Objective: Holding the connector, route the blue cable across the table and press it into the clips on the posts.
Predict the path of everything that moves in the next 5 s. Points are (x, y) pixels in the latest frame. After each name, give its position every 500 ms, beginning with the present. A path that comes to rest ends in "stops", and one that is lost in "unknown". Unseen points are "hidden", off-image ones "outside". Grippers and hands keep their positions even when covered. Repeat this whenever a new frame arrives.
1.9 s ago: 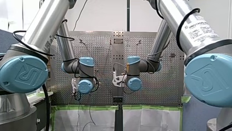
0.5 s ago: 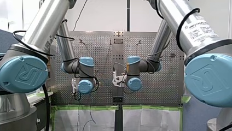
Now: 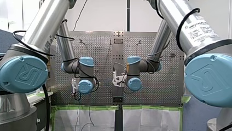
blue cable with connector: (89, 108) (89, 108) (89, 108) (89, 108) (89, 108) (89, 108) (88, 109) (87, 109) (87, 108) (88, 106) (87, 100)
robot's left gripper: (94, 79) (94, 79) (94, 79) (94, 79) (94, 79) (94, 80) (94, 81) (94, 81) (94, 81) (94, 79) (90, 69)
robot's right gripper: (124, 78) (124, 78) (124, 78) (124, 78) (124, 78) (124, 78) (122, 85) (122, 86) (122, 86) (121, 80) (117, 65)

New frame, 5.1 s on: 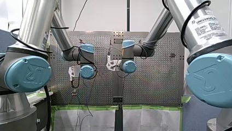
blue cable with connector: (87, 100) (81, 94) (79, 90) (78, 86) (78, 85) (78, 84) (78, 83) stops
robot's left gripper: (89, 68) (82, 62) (79, 54) (77, 46) (75, 46) (75, 42) (74, 42) (75, 42) (74, 41) (74, 42) (75, 43)
robot's right gripper: (116, 64) (112, 61) (108, 55) (105, 52) (103, 48) (101, 45) (99, 45) (99, 42) (98, 37) (98, 36) (99, 41)

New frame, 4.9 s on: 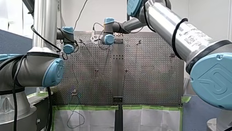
blue cable with connector: (77, 82) (77, 83) (77, 84) (77, 86) (79, 86) (81, 85) (82, 84) (82, 83) stops
robot's left gripper: (75, 42) (76, 46) (73, 51) (74, 51) (74, 49) (75, 49) (80, 45) (86, 44) (92, 42) (91, 42) (91, 43)
robot's right gripper: (99, 41) (101, 43) (101, 50) (103, 56) (105, 57) (107, 56) (107, 54) (109, 53) stops

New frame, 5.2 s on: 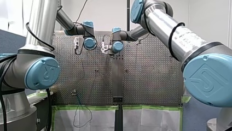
robot's left gripper: (90, 42) (90, 42) (91, 45) (91, 44) (91, 47) (89, 51) (88, 61) (87, 66) (87, 75) (91, 72) (91, 72)
robot's right gripper: (110, 53) (110, 53) (110, 53) (110, 53) (109, 55) (109, 62) (110, 64) (109, 68) (108, 68) (109, 70) (110, 69)

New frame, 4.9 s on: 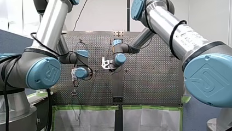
robot's left gripper: (91, 71) (90, 72) (89, 69) (89, 68) (87, 70) (88, 69) (90, 70) (97, 66) (106, 66) (105, 69) (105, 72)
robot's right gripper: (110, 69) (111, 68) (113, 67) (114, 66) (114, 67) (114, 67) (115, 67) (117, 67) (119, 67) (119, 64) (118, 65)

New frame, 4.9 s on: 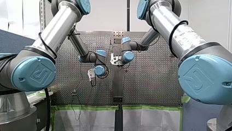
blue cable with connector: (84, 83) (84, 83) (84, 83) (84, 82) (84, 80) (83, 77) (84, 72) (84, 69) (86, 69) (87, 69) (87, 67)
robot's left gripper: (105, 71) (104, 72) (105, 72) (105, 69) (104, 66) (104, 57) (103, 49) (103, 44) stops
robot's right gripper: (118, 65) (118, 65) (118, 65) (118, 65) (119, 59) (119, 50) (121, 39) (121, 37) (119, 39) (122, 39) (126, 41)

